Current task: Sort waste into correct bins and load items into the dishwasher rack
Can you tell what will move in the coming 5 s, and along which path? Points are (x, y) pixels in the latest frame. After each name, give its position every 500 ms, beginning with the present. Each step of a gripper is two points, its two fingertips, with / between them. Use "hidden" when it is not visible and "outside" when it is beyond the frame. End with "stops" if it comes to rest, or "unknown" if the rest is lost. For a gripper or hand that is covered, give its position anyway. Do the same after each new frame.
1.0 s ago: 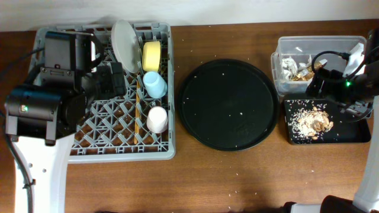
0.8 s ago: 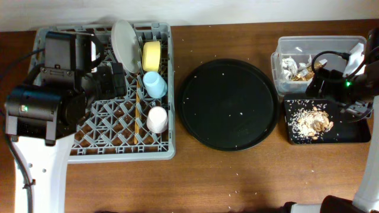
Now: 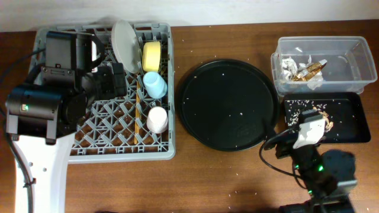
robot's left gripper: (76, 79)/(118, 74) (76, 79)/(118, 74) (76, 79)/(118, 74) (70, 84)/(113, 77) (78, 128)/(113, 119) (83, 138)/(114, 129) stops
robot's right gripper: (264, 118)/(298, 109) (255, 132)/(286, 123) (253, 135)/(283, 126) stops

